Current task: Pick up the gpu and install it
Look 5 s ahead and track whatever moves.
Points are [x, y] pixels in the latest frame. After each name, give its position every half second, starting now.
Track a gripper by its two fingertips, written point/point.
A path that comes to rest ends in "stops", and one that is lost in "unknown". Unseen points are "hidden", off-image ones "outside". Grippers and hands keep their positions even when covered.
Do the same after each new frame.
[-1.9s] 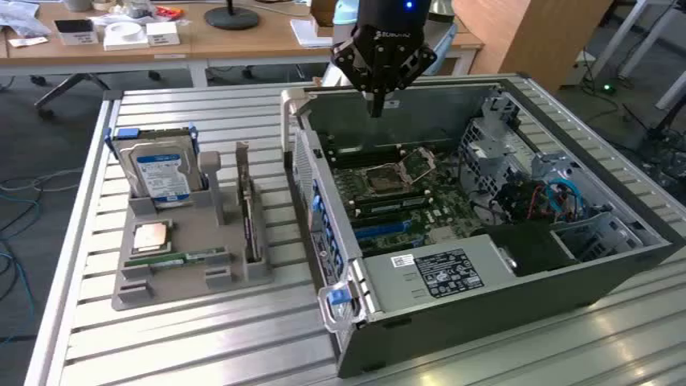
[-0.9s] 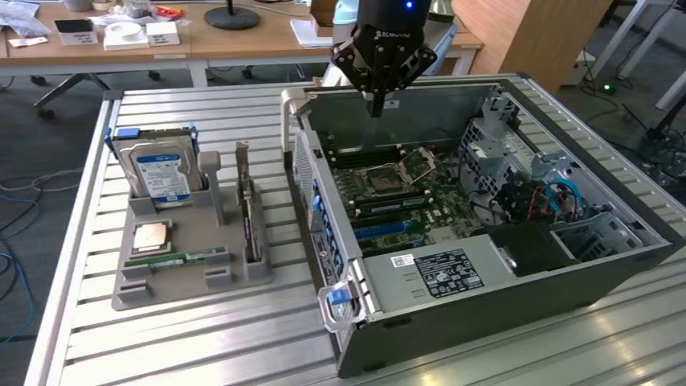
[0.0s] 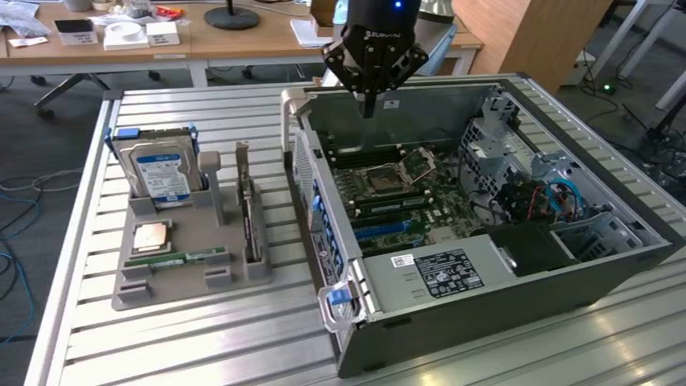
gripper: [366, 114]/[366, 114] [357, 115]/[356, 115] [347, 116]/[347, 116] [339, 117]/[338, 117] [332, 117]/[331, 117] [325, 118]/[325, 118] [319, 119]/[318, 119] [313, 119]/[313, 119] [307, 120]/[307, 120] [302, 120]/[302, 120] [299, 121]/[298, 121]

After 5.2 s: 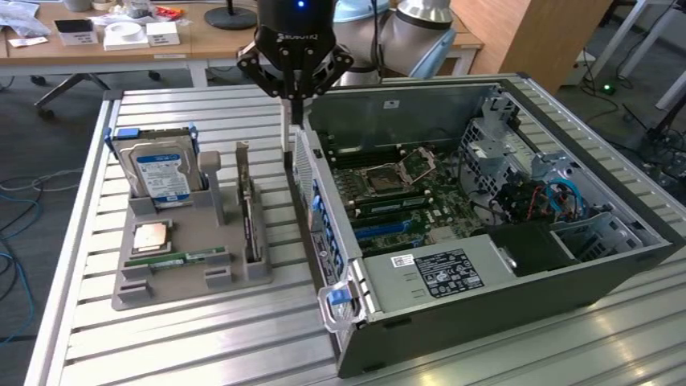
gripper: [297, 121]/[297, 121] [293, 121]/[292, 122] [287, 122]/[287, 122] [283, 123]/[282, 123] [277, 123]/[276, 123] [268, 124]/[268, 124] [260, 125]/[259, 125] [249, 126]/[249, 127] [239, 128]/[238, 128] [231, 129]/[230, 129] [230, 129]/[229, 129]

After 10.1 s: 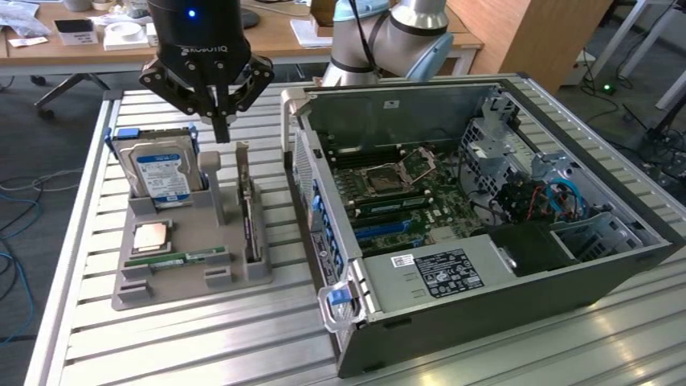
gripper: [225, 140]/[224, 140] [229, 140]/[220, 141] [238, 139]/[211, 141] [241, 138]/[208, 141] [241, 138]/[208, 141] [241, 140]/[208, 143] [242, 144]/[209, 147] [242, 148]/[210, 150] stops

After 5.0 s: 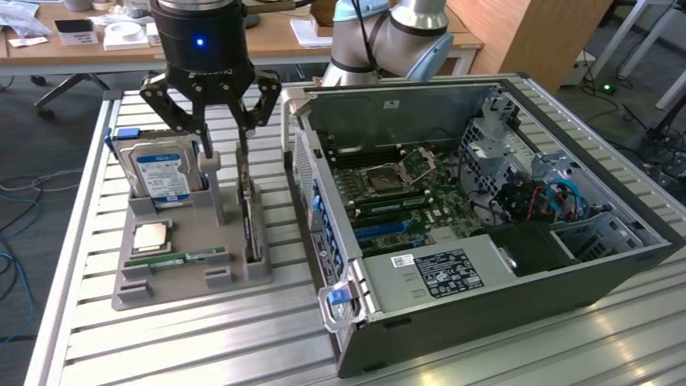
gripper: [244, 152]/[213, 155] [245, 153]/[213, 155] [245, 155]/[213, 158] [246, 159]/[214, 161] [246, 159]/[214, 162] [246, 161]/[215, 163] [246, 163]/[215, 165] stops

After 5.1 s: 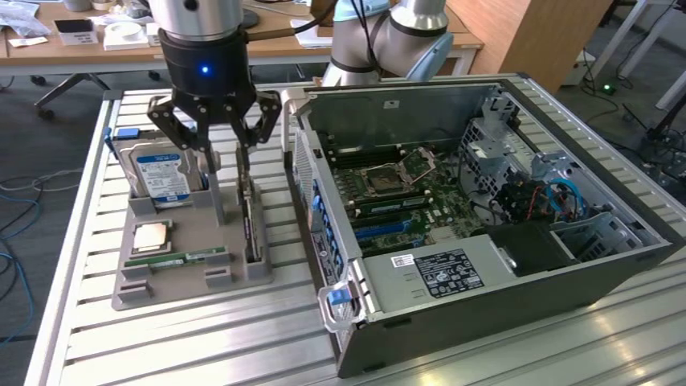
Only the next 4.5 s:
gripper: [247, 167]/[216, 169] [247, 167]/[216, 170] [247, 168]/[216, 170] [247, 170]/[217, 173] [247, 173]/[217, 176] [248, 174]/[218, 177] [250, 175]/[220, 178] [250, 179]/[221, 182] stops

